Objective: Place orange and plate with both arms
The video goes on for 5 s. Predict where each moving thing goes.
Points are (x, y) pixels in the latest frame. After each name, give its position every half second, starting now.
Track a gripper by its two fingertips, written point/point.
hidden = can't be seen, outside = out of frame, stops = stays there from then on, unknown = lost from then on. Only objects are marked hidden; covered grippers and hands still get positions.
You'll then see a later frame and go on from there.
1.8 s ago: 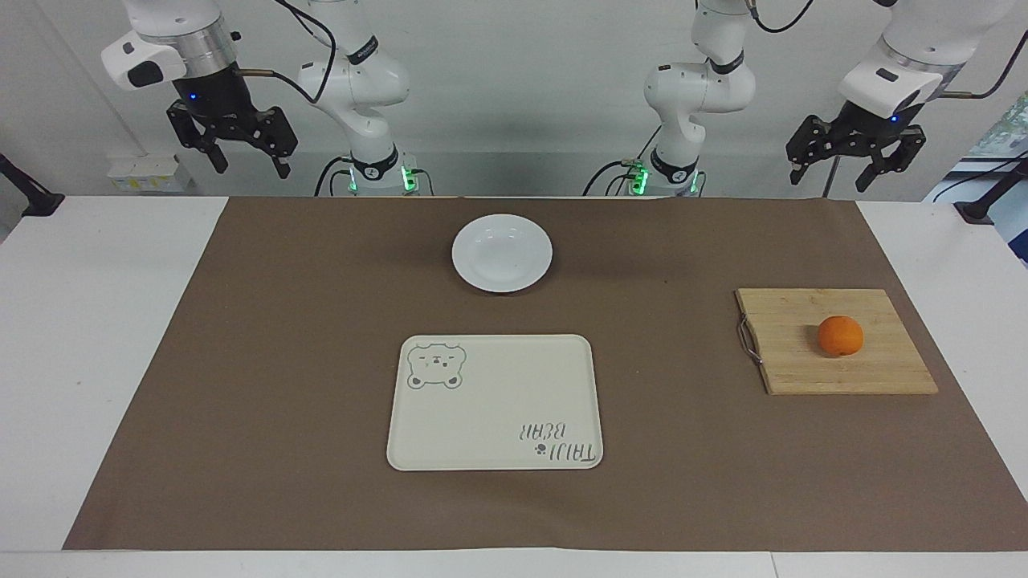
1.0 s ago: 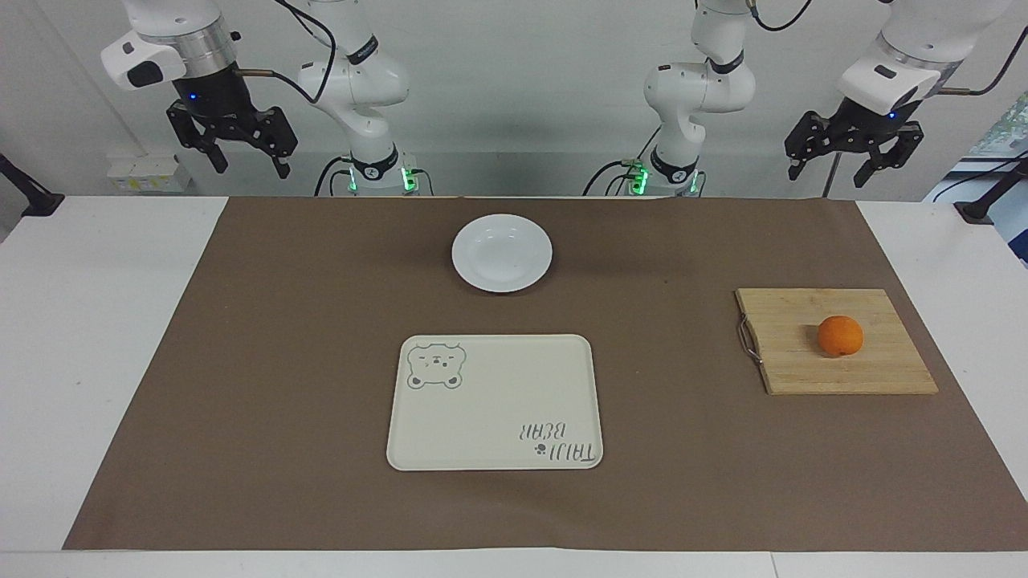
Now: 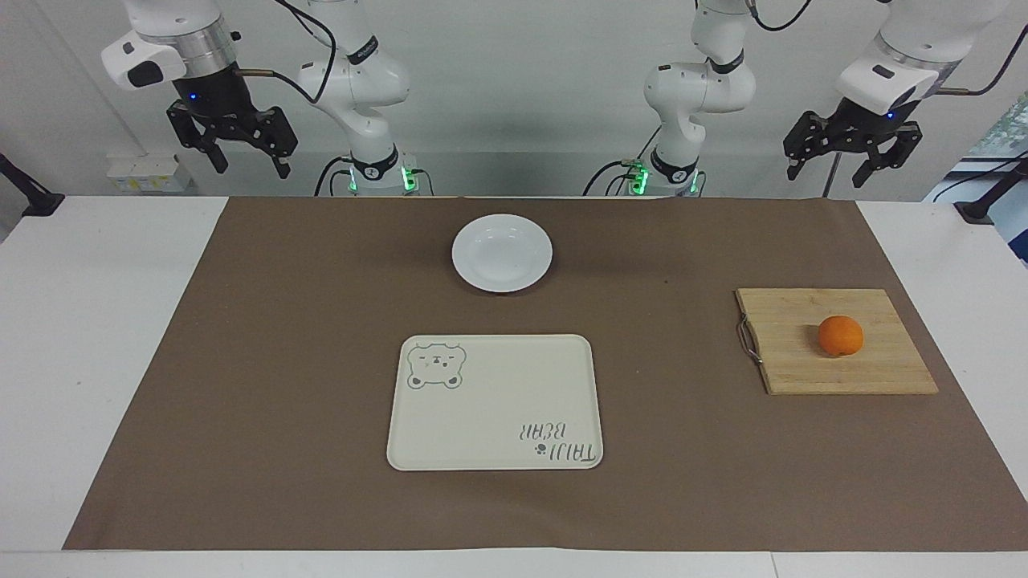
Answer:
orange: (840, 336) (840, 336) (840, 336) (840, 336) (840, 336) (840, 336) (840, 336) (846, 337) (846, 337) (848, 328) (761, 298)
robot's left gripper: (792, 177)/(853, 183) (792, 177)/(852, 183) (793, 177)/(853, 183) (811, 183)/(873, 189) (859, 242)/(918, 246) (845, 288)/(898, 294) (836, 316)/(885, 323) (825, 332)/(872, 339) (818, 337)/(864, 343) (824, 331)/(863, 339) (744, 295)/(783, 311)

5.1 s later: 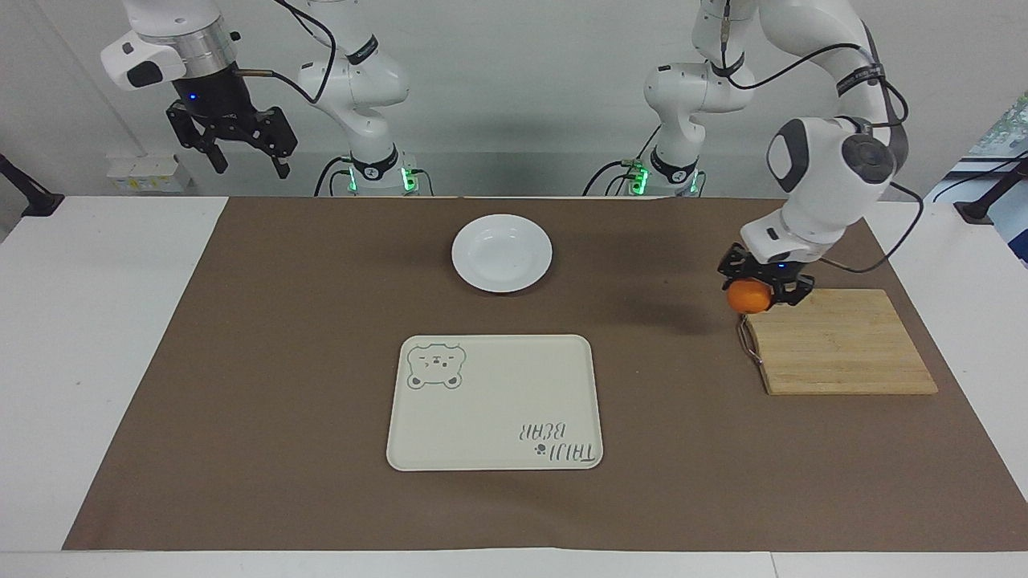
orange: (748, 294) (630, 269) (531, 250) (516, 248) (506, 249) stops
robot's left gripper: (726, 290)/(764, 307) (608, 265)/(643, 280) (510, 250)/(542, 262) (492, 247)/(522, 259) (488, 243)/(523, 257) (506, 253)/(546, 265) (598, 279)/(646, 289) (721, 264)/(777, 274) (792, 202)/(853, 210) (788, 172)/(849, 180) (795, 179)/(856, 186)
robot's right gripper: (225, 170)/(283, 176) (225, 170)/(283, 176) (225, 170)/(283, 176) (226, 170)/(284, 175) (227, 166)/(285, 171) (227, 168)/(286, 172) (239, 174)/(294, 175) (258, 195)/(304, 193) (292, 212)/(326, 203) (335, 218)/(362, 205) (366, 232)/(389, 219)

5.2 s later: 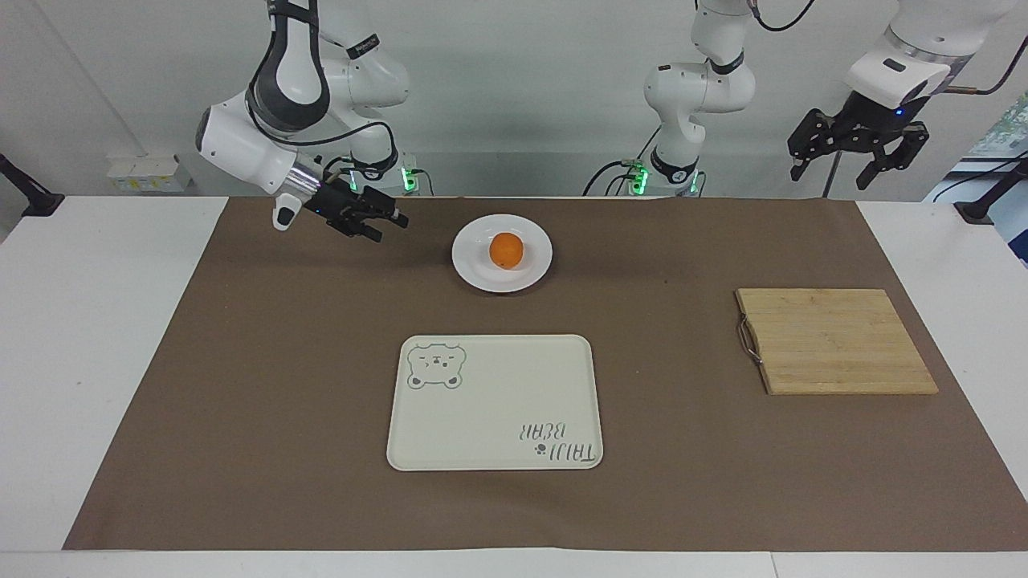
orange: (506, 250) (506, 250) (506, 250) (506, 250) (506, 250) (506, 250) (512, 250) (514, 256) (518, 266) (540, 287) (515, 338)
white plate: (501, 252) (501, 252) (501, 252) (501, 252) (501, 252) (501, 252) (504, 251) (510, 252) (515, 261) (518, 287) (502, 326)
robot's left gripper: (796, 178)/(857, 185) (797, 177)/(858, 184) (797, 177)/(858, 184) (808, 177)/(869, 183) stops
robot's right gripper: (383, 239)/(407, 226) (416, 253)/(442, 237) (430, 255)/(455, 236) (438, 262)/(459, 242) (442, 270)/(462, 250) (449, 268)/(468, 247) (469, 264)/(483, 250) (475, 261)/(476, 260) (479, 267)/(480, 266) (484, 294)/(485, 293) (460, 329)/(461, 328)

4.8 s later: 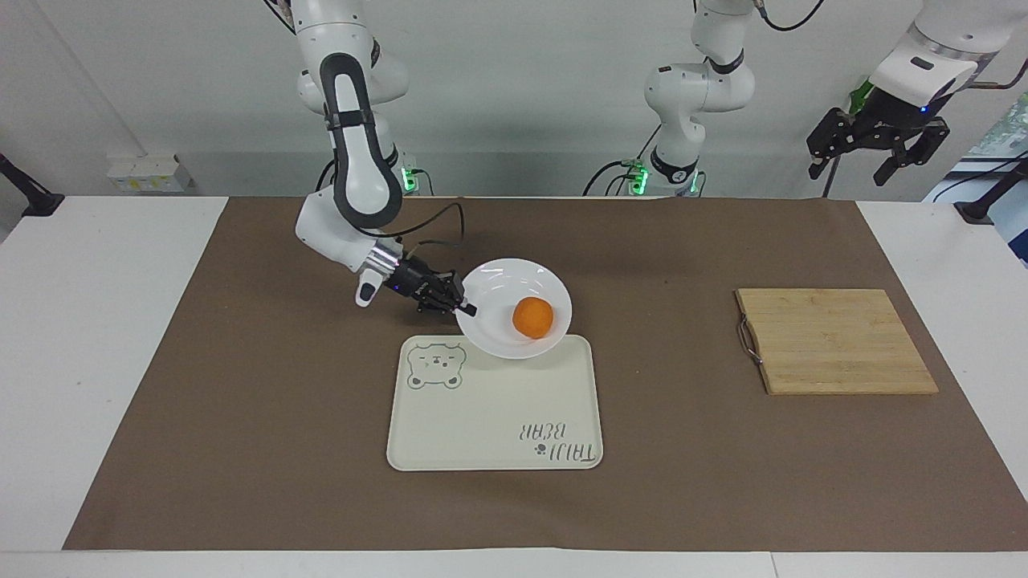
orange: (533, 318) (498, 362) (503, 406) (513, 405) (494, 410) (480, 408) stops
white plate: (514, 308) (490, 347) (490, 387) stops
robot's right gripper: (473, 314)/(475, 313) (446, 352)/(447, 351) (446, 390)/(448, 389) (455, 394)/(456, 393) (441, 403)/(461, 397) (401, 410)/(438, 399) (360, 411)/(402, 398) (299, 378)/(347, 365) (310, 324)/(360, 320) (279, 230)/(327, 227) (250, 209)/(299, 209)

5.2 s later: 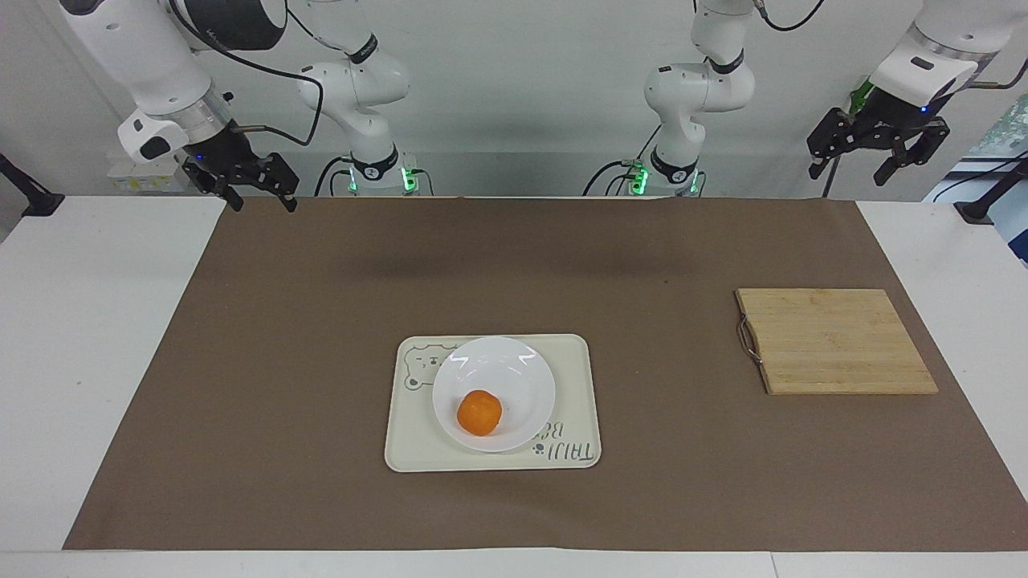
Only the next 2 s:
robot's right gripper: (243, 208)/(293, 209) (236, 212)/(290, 214) (227, 183)/(282, 187) (216, 144)/(272, 147) (205, 146)/(263, 151)

